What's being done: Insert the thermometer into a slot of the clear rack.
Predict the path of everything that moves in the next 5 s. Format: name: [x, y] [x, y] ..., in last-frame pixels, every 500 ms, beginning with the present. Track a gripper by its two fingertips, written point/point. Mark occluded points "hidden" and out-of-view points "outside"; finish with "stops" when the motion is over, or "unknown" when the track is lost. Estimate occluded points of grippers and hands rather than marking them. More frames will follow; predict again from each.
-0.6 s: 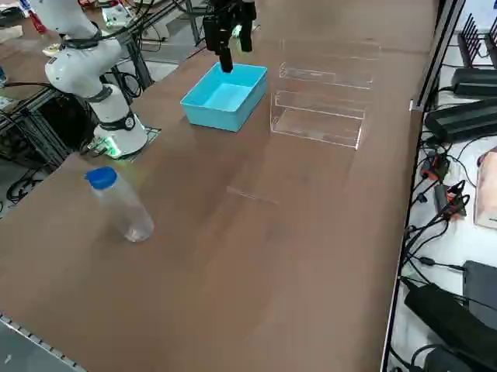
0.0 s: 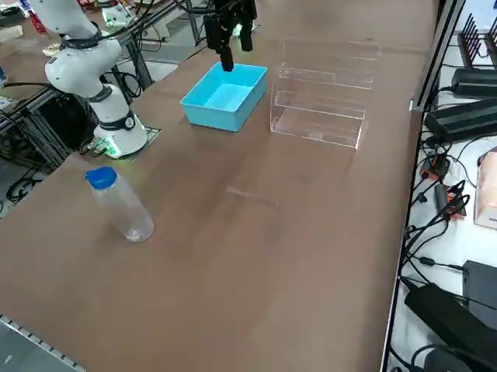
clear tube-shaped thermometer: [252, 195] [252, 195] [252, 195] [252, 195] [252, 195] [252, 195] [252, 195] [255, 191] [264, 171] [273, 152] [284, 133]
gripper: [228, 70]/[248, 51] [241, 106]/[257, 86] [248, 162]/[262, 141] [253, 191]/[266, 171] [252, 200]/[264, 182] [250, 203]/[261, 187] [251, 203]/[259, 191] [252, 202]/[257, 195] [256, 199]/[259, 195] [269, 171]/[271, 166] [287, 128]/[289, 123]

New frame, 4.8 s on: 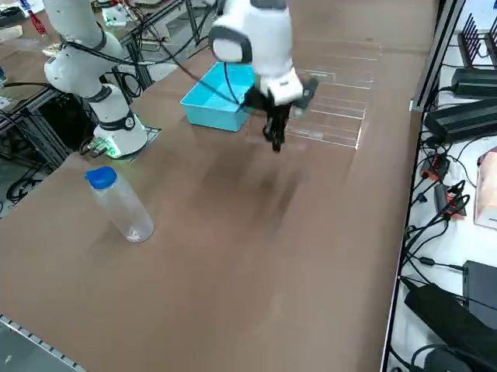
clear tube-shaped thermometer: [277, 143] [291, 123] [304, 104] [315, 91] [316, 93] [315, 95] [314, 98] [313, 101] [313, 104] stops
gripper: [278, 148]/[281, 143] [294, 112]/[297, 107] [307, 96]/[310, 92] [316, 94]/[319, 89] [316, 96]/[319, 92] [315, 100]/[318, 96] [315, 101]/[317, 97] [312, 105]/[318, 95] [311, 106]/[321, 88] [305, 110]/[316, 92] [285, 102]/[296, 83]

